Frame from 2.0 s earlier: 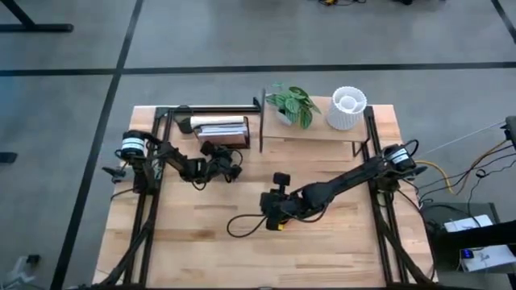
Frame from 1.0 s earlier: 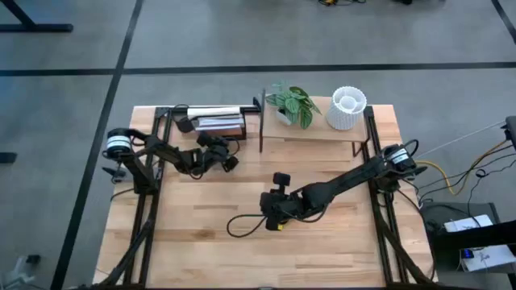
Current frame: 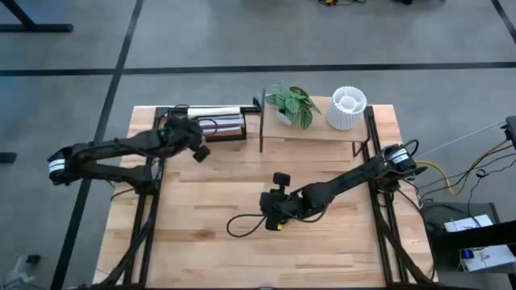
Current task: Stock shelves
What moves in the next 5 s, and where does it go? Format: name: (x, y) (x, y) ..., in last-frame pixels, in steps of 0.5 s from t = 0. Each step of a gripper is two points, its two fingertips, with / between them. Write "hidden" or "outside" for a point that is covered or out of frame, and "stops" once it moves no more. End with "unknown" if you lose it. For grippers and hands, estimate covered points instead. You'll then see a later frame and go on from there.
left gripper: (190, 135)/(194, 138) (185, 123)/(189, 125) (180, 111)/(184, 113) (174, 99)/(178, 101) (174, 102)/(180, 103) (174, 104)/(183, 106) (174, 107)/(185, 109) (174, 110)/(186, 112) (174, 114)/(188, 115) (175, 117)/(189, 118) (176, 117)/(188, 121)

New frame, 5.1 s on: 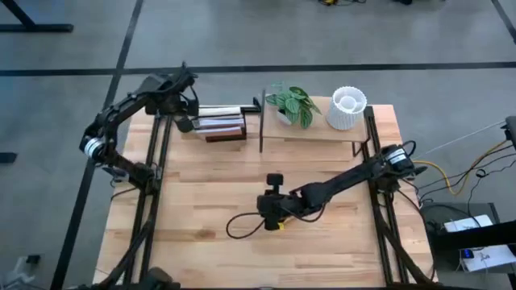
black mesh pen cup: (182, 118) (182, 118) (182, 118) (182, 118) (182, 118) (182, 118) (183, 117) (177, 112) (179, 114) (186, 127) (196, 143)
left gripper: (177, 117)/(188, 121) (177, 116)/(187, 122) (177, 116)/(187, 122) (177, 115)/(185, 122) (177, 116)/(183, 122) (177, 118)/(181, 121) (178, 118)/(181, 121) (170, 115)/(173, 118) (171, 120)/(173, 122) (176, 125)/(178, 128) (189, 136)/(189, 139)

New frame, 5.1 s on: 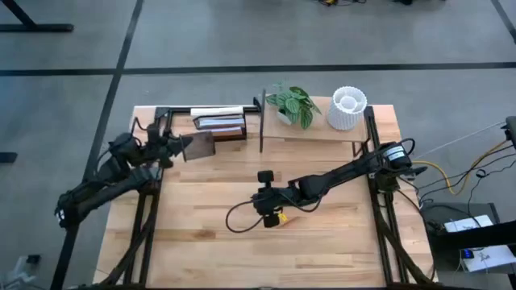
black mesh pen cup: (198, 146) (210, 161) (222, 176) (232, 183) (243, 189) (254, 195) (258, 190) (263, 185) (259, 183) stops
left gripper: (192, 139)/(192, 142) (204, 153)/(204, 156) (215, 167)/(215, 170) (227, 173)/(226, 176) (238, 179)/(237, 182) (249, 184)/(248, 188) (254, 180)/(253, 183) (259, 175)/(257, 178) (256, 173)/(254, 177) (254, 170)/(250, 177) (250, 172)/(244, 181)
right gripper: (265, 209)/(277, 207) (266, 209)/(277, 207) (266, 209)/(277, 208) (272, 205)/(284, 205) (279, 201)/(291, 201) (285, 197)/(298, 198) (288, 198)/(300, 200) stops

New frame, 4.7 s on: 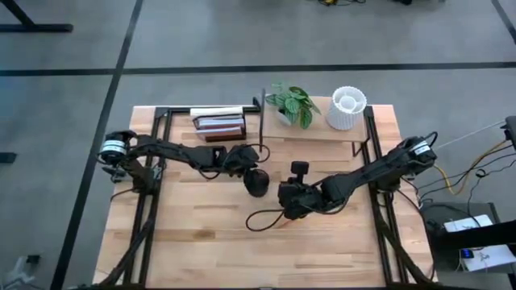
black mesh pen cup: (257, 183) (257, 183) (257, 183) (257, 183) (258, 182) (263, 179) (279, 174) (286, 172) (288, 172) (289, 171) (292, 170)
left gripper: (255, 168)/(249, 177) (247, 174)/(241, 184) (233, 198)/(233, 209) (233, 191)/(233, 203) (243, 182)/(243, 195) (257, 177)/(257, 189) (273, 172)/(273, 182) (279, 170)/(279, 180) (279, 171)/(279, 181) (280, 171)/(280, 182) (286, 170)/(287, 179)
right gripper: (289, 201)/(302, 202) (289, 201)/(302, 202) (290, 201)/(302, 202) (291, 201)/(303, 203) (293, 201)/(306, 206) (299, 199)/(313, 206) (300, 193)/(316, 201) (298, 187)/(314, 195) (294, 182)/(310, 188) (290, 177)/(307, 182) (290, 177)/(307, 181)

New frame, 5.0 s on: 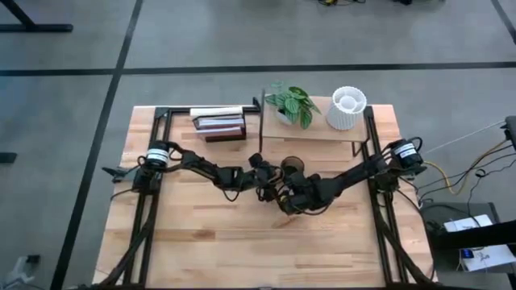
black mesh pen cup: (292, 170) (299, 168) (308, 168) (308, 166) (306, 160) (302, 152) (303, 151) (303, 150) (304, 148) (306, 147) (308, 145)
left gripper: (286, 170)/(287, 179) (294, 170)/(295, 177) (299, 171)/(299, 179) (285, 171)/(285, 183) (270, 172)/(270, 184) (264, 172)/(266, 184) stops
right gripper: (290, 177)/(307, 181) (295, 177)/(311, 180) (302, 179)/(318, 182) (301, 174)/(317, 177) (298, 165)/(315, 168) (293, 157)/(311, 160) (294, 156)/(312, 158) (295, 155)/(312, 157) (295, 154)/(313, 156) (297, 152)/(314, 155) (299, 150)/(316, 153)

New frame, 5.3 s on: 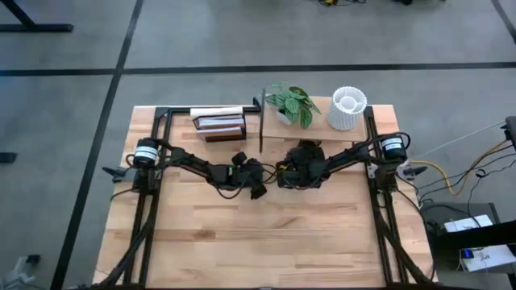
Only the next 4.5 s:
left gripper: (264, 172)/(266, 184) (257, 173)/(259, 185) (250, 174)/(252, 186) (235, 174)/(238, 186) (218, 177)/(220, 188) (212, 175)/(214, 184) (212, 173)/(214, 179) stops
right gripper: (300, 148)/(317, 152) (298, 154)/(314, 158) (295, 160)/(311, 164) (294, 164)/(310, 168) (296, 166)/(312, 169) (298, 170)/(315, 172) (300, 172)/(316, 175) (301, 172)/(316, 177) (289, 171)/(305, 176) (291, 165)/(306, 171)

